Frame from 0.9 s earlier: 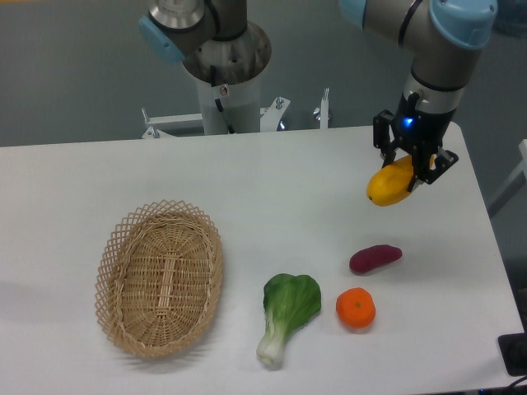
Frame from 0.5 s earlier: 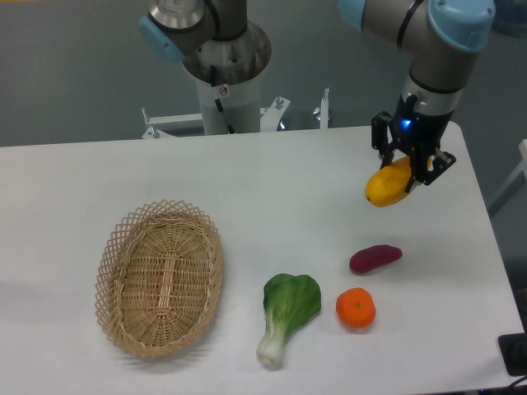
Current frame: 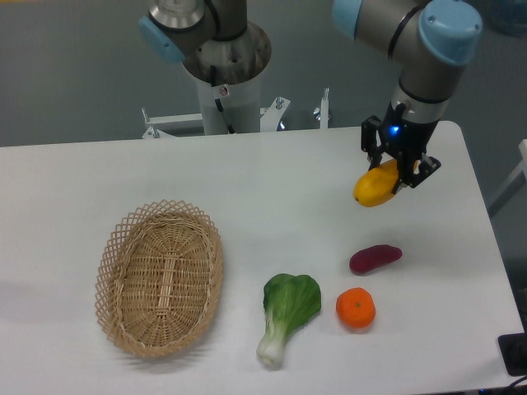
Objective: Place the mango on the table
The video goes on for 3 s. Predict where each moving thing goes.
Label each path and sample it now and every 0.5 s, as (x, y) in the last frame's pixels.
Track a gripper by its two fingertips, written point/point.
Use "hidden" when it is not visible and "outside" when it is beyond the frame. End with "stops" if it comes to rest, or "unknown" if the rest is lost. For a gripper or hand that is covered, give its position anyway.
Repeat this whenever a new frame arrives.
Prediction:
yellow mango: (380, 183) (363, 191) (339, 200) (321, 209) (316, 213) stops
gripper: (392, 187)/(375, 174) (379, 195)/(363, 183) (347, 205)/(334, 192) (327, 216)/(315, 202) (335, 222)/(309, 193) (359, 219)/(325, 192) (416, 208)/(371, 184)

